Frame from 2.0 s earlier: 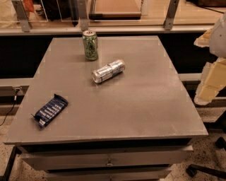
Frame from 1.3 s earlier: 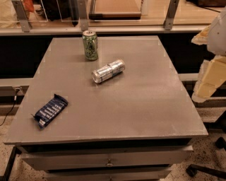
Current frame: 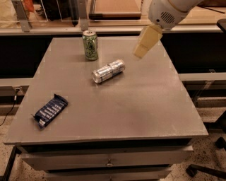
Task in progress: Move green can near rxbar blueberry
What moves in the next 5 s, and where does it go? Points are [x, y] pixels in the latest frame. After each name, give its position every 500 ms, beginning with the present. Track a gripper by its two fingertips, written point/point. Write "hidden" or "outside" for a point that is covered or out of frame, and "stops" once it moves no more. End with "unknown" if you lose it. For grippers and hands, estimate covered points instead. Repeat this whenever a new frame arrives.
robot gripper with yellow fingers: [136, 58]/[139, 37] [128, 53]/[132, 34] [120, 48]/[124, 32] [97, 37]/[102, 25] [84, 35]/[90, 24] [79, 39]/[84, 28] [75, 41]/[81, 30] [75, 45]/[84, 33] [76, 45]/[84, 33] [79, 42]/[84, 34] [79, 39]/[83, 32]

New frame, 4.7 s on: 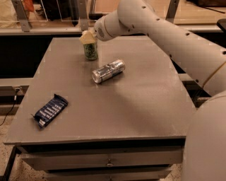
green soda can: [90, 45] [88, 43] [86, 40] [83, 40] [76, 45] [69, 50] [60, 60] [51, 71] [46, 77] [40, 78] [39, 80]
robot gripper with yellow fingers: [81, 41]/[84, 34] [79, 38]/[82, 31] [77, 36]/[80, 28] [74, 36]/[77, 27] [67, 41]/[72, 31] [61, 47]/[67, 34] [51, 57]/[56, 42] [41, 71]/[44, 53] [36, 77]/[39, 58] [30, 78]/[32, 60] [32, 85]/[32, 56]

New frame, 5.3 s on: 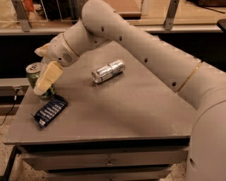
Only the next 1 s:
robot gripper with yellow fingers: [37, 92]/[35, 52] [46, 77]/[48, 39] [50, 54]/[57, 16]

